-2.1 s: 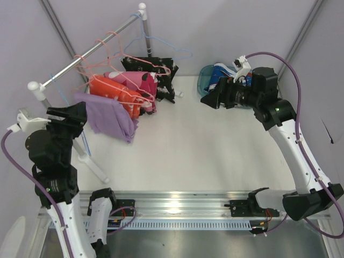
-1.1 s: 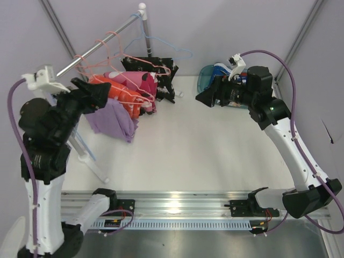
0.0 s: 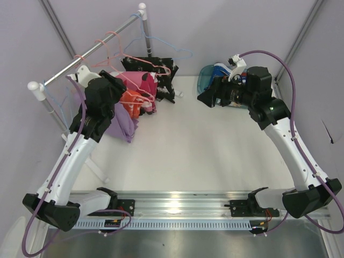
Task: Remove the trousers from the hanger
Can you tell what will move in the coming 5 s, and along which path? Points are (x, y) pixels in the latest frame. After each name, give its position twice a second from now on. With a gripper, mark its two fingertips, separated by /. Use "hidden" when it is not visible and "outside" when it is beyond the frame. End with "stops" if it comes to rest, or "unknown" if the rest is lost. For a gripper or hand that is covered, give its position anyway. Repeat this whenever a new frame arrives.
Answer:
purple trousers: (109, 116) (106, 115) (102, 114) (101, 114) (100, 113) (99, 113) (95, 106) (89, 92) (93, 95) (96, 97) (118, 97)
pink wire hanger: (96, 86) (95, 85) (94, 86) (93, 86) (92, 85) (91, 85) (90, 78) (87, 65) (96, 67) (105, 69) (124, 72)
blue wire hanger: (66, 117) (67, 115) (74, 116) (75, 114) (73, 115) (71, 117) (68, 116) (64, 114) (64, 115) stops
robot's left gripper: (113, 87)/(120, 80) (114, 85)/(117, 82) (105, 94)/(109, 89) (105, 96)/(110, 92) (106, 101)/(110, 97) (107, 99)/(107, 99) (105, 94)/(105, 94) (103, 83)/(103, 83) (108, 91)/(108, 91) (114, 96)/(114, 96) (131, 101)/(131, 101)
robot's right gripper: (198, 97)/(211, 94) (199, 98)/(212, 95) (195, 100)/(207, 95) (195, 101)/(208, 96) (195, 102)/(208, 96) (195, 103)/(208, 98) (195, 101)/(208, 97) (199, 96)/(213, 94) (212, 92)/(226, 92) (215, 102)/(229, 102) (213, 106)/(226, 108)

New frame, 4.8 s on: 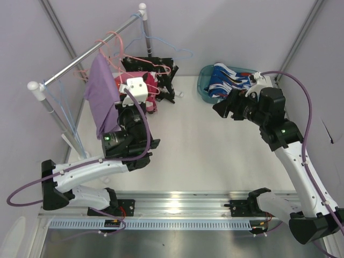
purple trousers: (103, 96) (149, 98) (172, 98) (179, 95) (187, 84) (196, 84) (218, 136) (213, 111) (207, 102) (202, 97) (200, 96)
pink wire hanger: (112, 68) (149, 81) (170, 85) (180, 81) (183, 66) (192, 56) (219, 97) (214, 81) (206, 72) (200, 67) (198, 66)
robot's left gripper: (124, 98)/(124, 98) (148, 109)/(148, 109) (178, 130)/(178, 130) (170, 108)/(170, 108) (171, 87)/(171, 87) (188, 68)/(188, 68) (210, 103)/(210, 103) (208, 91)/(208, 91) (203, 80)/(203, 80) (199, 77)/(199, 77) (198, 76)/(198, 76)
robot's right gripper: (214, 106)/(228, 107) (214, 106)/(228, 107) (224, 107)/(240, 110) (238, 108)/(256, 112) (235, 105)/(252, 109) (236, 107)/(254, 111) (239, 111)/(257, 114) (230, 107)/(247, 107) (202, 104)/(221, 98) (197, 96)/(216, 89) (195, 98)/(210, 91)

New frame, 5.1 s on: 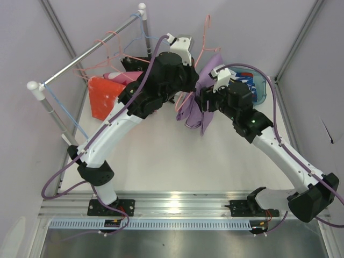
purple trousers: (200, 96) (200, 97) (205, 93) (211, 92) (233, 79) (252, 69) (252, 72) (253, 75) (259, 76) (271, 71) (270, 62)
pink wire hanger: (198, 66) (197, 68) (193, 69) (189, 81) (183, 95) (179, 107) (180, 108) (181, 109) (183, 110) (187, 108) (188, 108)
robot's left gripper: (198, 76)/(198, 76) (196, 78)/(196, 78) (193, 78)/(193, 78) (191, 94)/(191, 94) (178, 111)/(178, 111) (177, 116)/(177, 116) (177, 118)/(177, 118) (179, 121)/(179, 121) (180, 120)/(180, 120) (186, 118)/(186, 118) (187, 118)/(187, 118)
robot's right gripper: (196, 98)/(208, 92) (201, 95)/(201, 95) (211, 77)/(211, 77) (216, 61)/(216, 61) (238, 40)/(238, 40) (270, 37)/(270, 37) (286, 55)/(286, 55) (280, 51)/(280, 51) (277, 58)/(277, 58) (298, 34)/(298, 34) (293, 34)/(293, 34)

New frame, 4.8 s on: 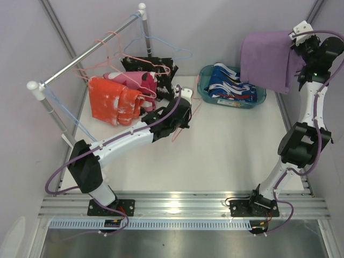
purple trousers: (270, 61) (270, 64) (267, 63) (269, 64) (258, 71) (245, 78) (233, 87) (235, 85) (236, 84) (236, 84) (233, 76)
pink wire hanger: (188, 108) (188, 108) (188, 108) (189, 108) (185, 110) (181, 112) (178, 112) (178, 113) (177, 114) (176, 115) (175, 116)
robot's left gripper: (186, 118)/(186, 118) (186, 118)/(186, 118) (187, 118)/(187, 118) (186, 117)/(186, 117) (185, 120)/(185, 120) (176, 122)/(176, 122) (175, 122)/(175, 122) (176, 124)/(176, 124) (174, 124)/(174, 124) (173, 126)/(173, 126) (172, 126)/(172, 126)
robot's right gripper: (297, 32)/(297, 32) (296, 36)/(296, 36) (299, 32)/(299, 32) (298, 40)/(298, 40) (286, 37)/(286, 37) (227, 66)/(227, 66) (215, 79)/(230, 74) (246, 92)/(259, 105) (247, 102)/(250, 118) (246, 100)/(247, 107) (251, 79)/(251, 79)

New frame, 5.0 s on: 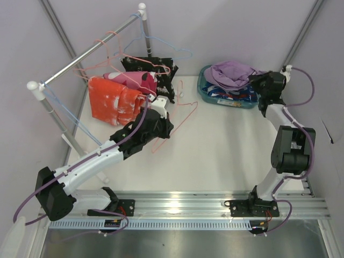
pink wire hanger: (175, 116) (175, 116) (177, 114) (179, 113) (185, 109) (187, 111) (189, 111) (191, 112) (205, 106) (203, 107) (200, 109)
robot's left gripper: (172, 126)/(172, 126) (172, 126)/(172, 126) (174, 124)/(174, 124) (176, 125)/(176, 125) (183, 122)/(183, 122) (188, 123)/(188, 123) (189, 123)/(189, 123) (193, 124)/(193, 124) (186, 123)/(200, 128) (176, 99)/(190, 110) (191, 97)/(199, 105)
robot's right gripper: (251, 77)/(251, 77) (253, 88)/(253, 88) (248, 88)/(260, 97) (222, 97)/(235, 101) (204, 107)/(215, 111) (199, 103)/(211, 108) (192, 101)/(204, 105) (188, 102)/(191, 103) (196, 97)/(196, 97) (194, 107)/(194, 107) (190, 112)/(190, 112)

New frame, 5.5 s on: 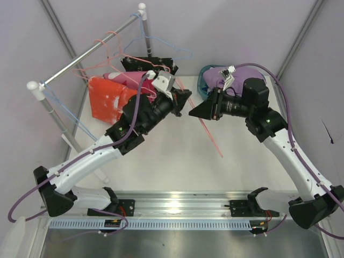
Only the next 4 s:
pink wire hanger: (196, 112) (190, 106) (188, 105) (189, 105) (188, 105) (187, 105) (186, 103) (187, 97) (185, 93)
robot's left gripper: (190, 91)/(190, 91) (177, 76)/(177, 76) (180, 84)/(180, 84) (180, 85)/(180, 85) (179, 86)/(179, 86) (178, 86)/(178, 86) (176, 89)/(176, 89) (169, 89)/(188, 89) (176, 92)/(190, 85)
robot's right gripper: (190, 112)/(192, 112) (198, 117)/(203, 115) (211, 111)/(220, 105) (208, 119)/(216, 111) (208, 122)/(214, 117) (212, 120)/(212, 120) (210, 120)/(210, 120) (209, 113)/(209, 112) (207, 110)/(207, 110)

